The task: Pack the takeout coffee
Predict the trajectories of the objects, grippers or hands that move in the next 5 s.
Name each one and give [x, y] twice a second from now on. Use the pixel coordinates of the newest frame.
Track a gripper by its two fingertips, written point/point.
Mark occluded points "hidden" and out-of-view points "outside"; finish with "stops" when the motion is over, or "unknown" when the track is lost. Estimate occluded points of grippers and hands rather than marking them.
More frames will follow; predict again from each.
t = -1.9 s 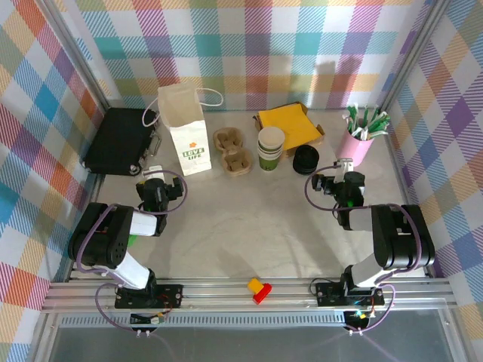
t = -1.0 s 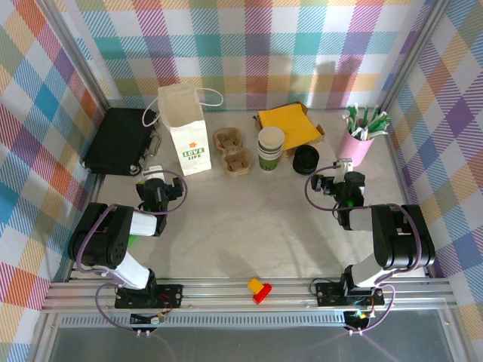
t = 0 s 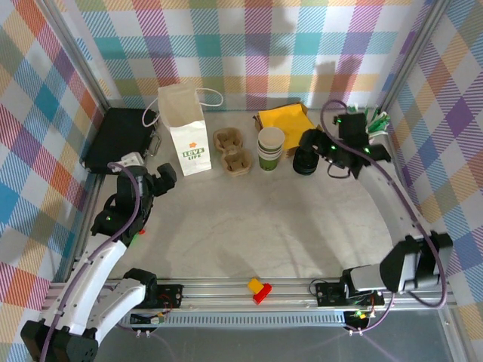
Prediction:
green paper cup: [270, 144] [270, 144] [270, 144] [269, 143] [269, 131] [264, 141] [256, 168] [248, 195] [245, 209] stops
robot's left gripper: [138, 180]/[165, 168] [158, 187]/[183, 176] [160, 187]/[185, 177] [160, 187]/[185, 177] [160, 187]/[185, 177] [159, 184]/[184, 174] [160, 185]/[184, 176] [160, 189]/[183, 180] [160, 191]/[184, 181] [160, 191]/[183, 181] [158, 185]/[182, 175]
robot's right gripper: [304, 142]/[327, 153] [279, 134]/[295, 139] [279, 135]/[290, 138] [281, 137]/[284, 138] [283, 127]/[283, 127] [281, 116]/[282, 116] [267, 173]/[268, 173] [260, 198]/[262, 198] [256, 203]/[258, 202] [254, 203]/[265, 202] [282, 163]/[296, 164]

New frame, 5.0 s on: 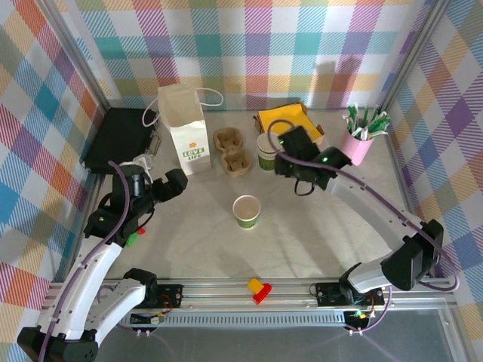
black plastic cup lid: [306, 156] [306, 156] [306, 156] [306, 156] [306, 156] [307, 156] [308, 153] [309, 154] [306, 146] [290, 153] [278, 163]
robot's left gripper: [158, 185]/[182, 175] [158, 184]/[181, 174] [157, 186]/[180, 175] [156, 186]/[180, 176] [156, 185]/[180, 176] [156, 185]/[180, 176] [156, 185]/[180, 176] [156, 185]/[180, 175] [177, 177]/[199, 172] [227, 163]/[248, 164] [255, 165]/[275, 168]
robot's right gripper: [281, 164]/[295, 164] [301, 144]/[315, 147] [294, 140]/[309, 144] [294, 144]/[307, 147] [295, 146]/[304, 149] [296, 147]/[302, 149] [297, 147]/[301, 148] [298, 150]/[301, 151] [297, 140]/[300, 142] [279, 150]/[282, 152] [271, 151]/[274, 153]

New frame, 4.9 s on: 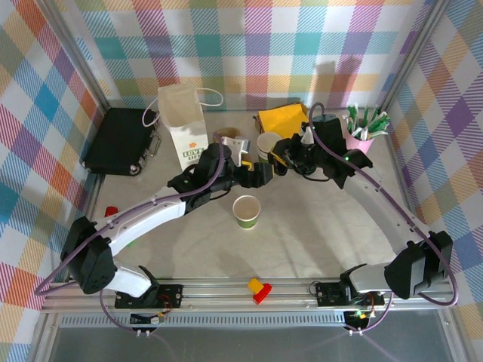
black plastic cup lid: [278, 163] [275, 164] [274, 163] [268, 159] [250, 160] [238, 164] [237, 168] [236, 168] [236, 168] [236, 168] [237, 172]
robot's left gripper: [252, 165]/[272, 168] [264, 165]/[277, 167] [269, 163]/[274, 164] [262, 160]/[266, 160] [238, 163]/[242, 161] [231, 169]/[233, 166] [230, 173]/[232, 170] [230, 172]/[232, 168] [230, 175]/[231, 171] [228, 174]/[231, 169] [212, 165]/[222, 151]
robot's right gripper: [272, 151]/[274, 153] [268, 152]/[270, 155] [268, 151]/[271, 154] [281, 145]/[290, 150] [281, 165]/[293, 155] [257, 183]/[265, 167] [253, 180]/[258, 166] [248, 186]/[252, 172] [247, 181]/[249, 173] [246, 177]/[246, 175] [254, 173]/[255, 172]

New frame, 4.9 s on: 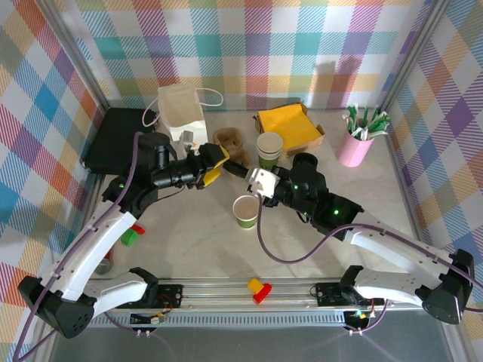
black plastic cup lid: [235, 169] [243, 183] [251, 198] [253, 205] [252, 205] [248, 206] stops
robot's left gripper: [219, 170]/[227, 156] [200, 168]/[213, 158] [201, 183]/[214, 174] [202, 184]/[213, 176] [202, 185]/[213, 177] [204, 184]/[213, 176] [204, 185]/[214, 176] [204, 187]/[216, 178] [212, 190]/[228, 184] [225, 203]/[241, 200] [229, 208]/[242, 205]
robot's right gripper: [250, 176]/[251, 174] [272, 170]/[273, 170] [268, 202]/[268, 202] [265, 204]/[265, 204] [262, 206]/[264, 208] [262, 208]/[266, 210] [258, 208]/[264, 211] [257, 207]/[265, 210] [259, 204]/[273, 206] [258, 200]/[271, 203] [257, 202]/[269, 206]

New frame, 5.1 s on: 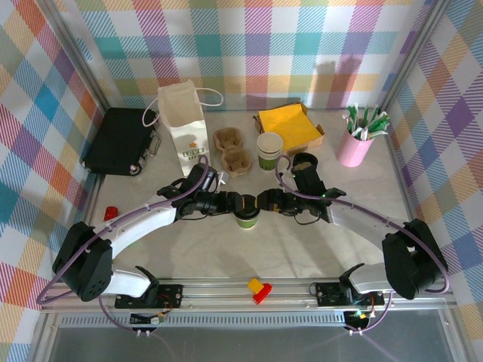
robot's left gripper: [229, 207]/[242, 205] [230, 208]/[243, 206] [230, 208]/[241, 207] [231, 209]/[240, 208] [231, 210]/[241, 208] [225, 202]/[239, 200] [193, 187]/[212, 184] [165, 187]/[188, 182] [165, 190]/[188, 185] stops
robot's right gripper: [256, 205]/[268, 208] [253, 206]/[265, 209] [252, 207]/[264, 209] [252, 206]/[265, 209] [252, 206]/[265, 209] [254, 198]/[268, 201] [248, 195]/[266, 195] [236, 207]/[259, 202] [234, 211]/[258, 204] stops

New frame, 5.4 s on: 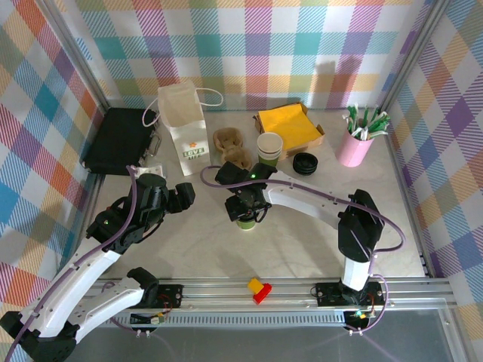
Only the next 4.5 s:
green paper cup: [246, 214] [248, 212] [269, 203] [307, 189] [338, 179] [352, 176] [355, 175] stops
black plastic cup lid: [246, 209] [248, 207] [270, 197] [308, 183] [340, 173] [355, 170] [357, 169] stops
robot's left gripper: [165, 192]/[188, 187] [165, 192]/[188, 187] [165, 192]/[188, 188] [164, 193]/[187, 188] [164, 193]/[186, 189] [165, 193]/[187, 189] [165, 194]/[188, 189] [166, 193]/[188, 189] [174, 188]/[195, 184] [207, 178]/[224, 174]
robot's right gripper: [237, 213]/[258, 205] [238, 213]/[258, 204] [258, 202]/[277, 196] [300, 183]/[320, 183] [333, 171]/[352, 176] [350, 167]/[369, 174] [351, 163]/[373, 173] [359, 146]/[385, 157] [328, 146]/[347, 159] [280, 193]/[298, 198]

